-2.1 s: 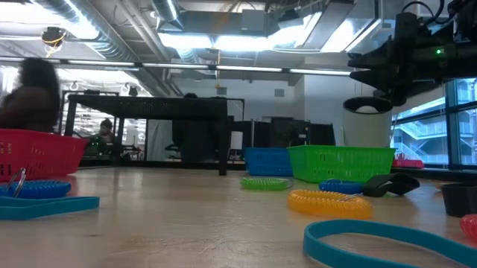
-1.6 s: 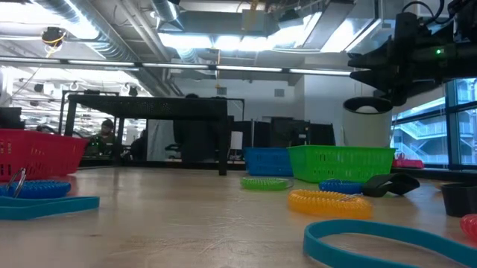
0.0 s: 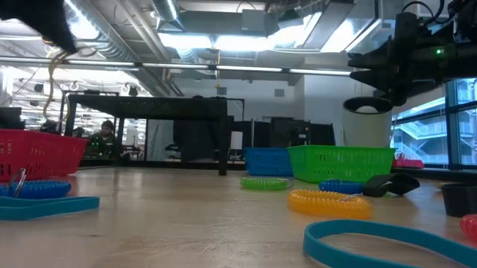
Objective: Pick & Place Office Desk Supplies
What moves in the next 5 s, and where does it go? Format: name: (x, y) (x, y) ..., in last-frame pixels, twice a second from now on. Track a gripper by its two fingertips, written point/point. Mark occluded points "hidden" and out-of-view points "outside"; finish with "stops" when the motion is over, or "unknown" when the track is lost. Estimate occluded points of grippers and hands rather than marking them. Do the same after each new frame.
blue coil keychain: (34, 189) (34, 189) (34, 189) (34, 189) (34, 189) (34, 189) (33, 189) (36, 190) (98, 150) (185, 91) hidden
robot's left gripper: (75, 53)/(75, 53) (15, 106)/(16, 106) (11, 112)/(19, 112) (134, 67)/(138, 49) (142, 126)/(137, 104) (82, 176)/(58, 174) (65, 180)/(43, 185) (65, 200)/(42, 209) (106, 174)/(104, 175) (234, 17)/(235, 17) outside

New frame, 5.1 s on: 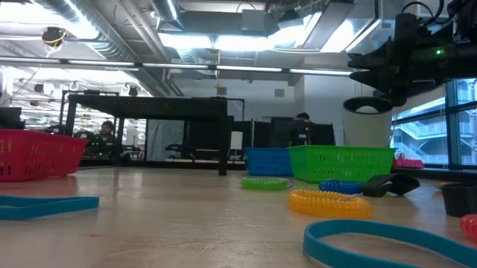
blue coil keychain: hidden (274, 68) (281, 123) (279, 137) hidden hidden hidden hidden hidden hidden hidden
robot's left gripper: outside (268, 65)/(269, 66) (277, 124)/(279, 125) (276, 129)/(278, 130) (268, 124)/(270, 127) (266, 122)/(270, 128) (292, 79)/(297, 86) (269, 18)/(271, 20) (215, 60)/(215, 60) (196, 48)/(196, 48) (200, 55)/(200, 55)
robot's right gripper: (347, 65)/(349, 77) (347, 65)/(349, 76) (347, 65)/(349, 77) (347, 65)/(349, 76) (347, 65)/(349, 76) (347, 65)/(349, 76) (347, 65)/(349, 77) (347, 65)/(349, 77) (348, 64)/(351, 75) (349, 52)/(347, 65) (351, 42)/(348, 57)

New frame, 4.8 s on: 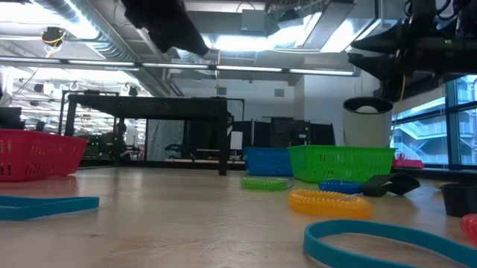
yellow cardboard package: (461, 188) (461, 188) (461, 188) (461, 188) (461, 188) (461, 188) (461, 188) (459, 187) (459, 186) (462, 182) (463, 173)
robot's left gripper: (206, 54)/(206, 54) (191, 58)/(191, 58) (190, 58)/(189, 58) (188, 61)/(188, 61) (186, 60)/(186, 60) (185, 60)/(185, 59) (182, 64)/(182, 64) (182, 64)/(182, 64) (182, 64)/(182, 64) (182, 64)/(182, 64) (179, 70)/(178, 70)
robot's right gripper: (350, 45)/(348, 60) (363, 12)/(355, 30) outside/(317, 10) (356, 62)/(366, 80) (406, 132)/(424, 141) (412, 162)/(432, 161) (423, 185)/(444, 180) (421, 190)/(441, 185) (427, 191)/(446, 186) (448, 194)/(455, 191) (451, 188)/(451, 187)

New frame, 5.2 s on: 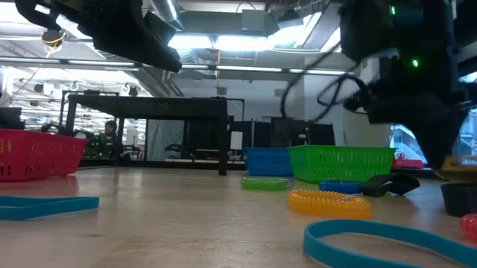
yellow cardboard package: (464, 169) (415, 119) (366, 68) (345, 61) (345, 91) (356, 128) (356, 143) (350, 147) (344, 152) (344, 156) (345, 159)
robot's right gripper: (439, 170)/(439, 170) (427, 98)/(427, 98) (361, 25)/(361, 26) (339, 11)/(340, 11) (331, 53)/(331, 53) (351, 107)/(351, 107) (342, 115)/(343, 115) (334, 116)/(335, 116) (327, 116)/(338, 115) (319, 103)/(329, 103) (384, 79)/(386, 83)

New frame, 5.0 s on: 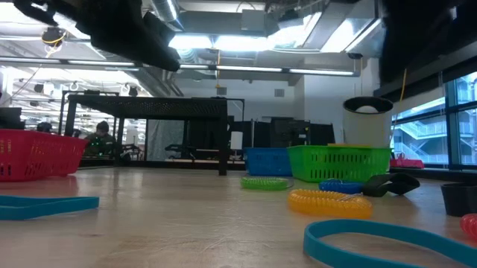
black strap loop: (391, 185) (391, 185) (391, 185) (394, 188) (400, 187) (402, 185) (402, 179) (348, 117) (275, 35) (247, 2) hidden
robot's left gripper: (177, 70)/(177, 69) (183, 37)/(175, 31) (183, 39)/(173, 32) (183, 40)/(173, 32) (183, 40)/(173, 33) (183, 40)/(173, 33) (185, 40)/(175, 33) (205, 27)/(198, 19) outside outside outside
robot's right gripper: (384, 79)/(386, 83) (388, 70)/(390, 79) (399, 133)/(393, 130) (394, 185)/(386, 178) (407, 195)/(398, 190) (415, 198)/(404, 195) (411, 197)/(408, 196) (356, 160)/(355, 161) (252, 35)/(252, 37) outside outside

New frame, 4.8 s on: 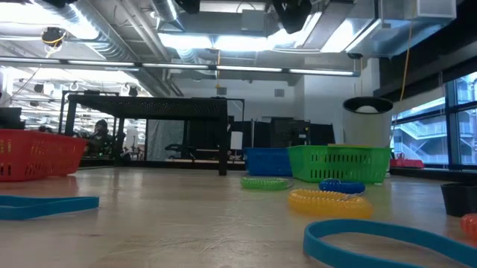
robot's left gripper: outside outside outside outside (104, 88)/(104, 88) (48, 133)/(49, 133) (60, 132)/(61, 132) (63, 116)/(66, 116) (92, 96)/(96, 94) (109, 87)/(111, 84) (138, 58)/(139, 53)
robot's right gripper: outside outside outside (310, 43)/(309, 65) (307, 54)/(309, 72) (306, 55)/(308, 72) (304, 56)/(306, 72) (313, 60)/(316, 78) (328, 121)/(334, 129) (347, 194)/(341, 185) (346, 205)/(340, 195)

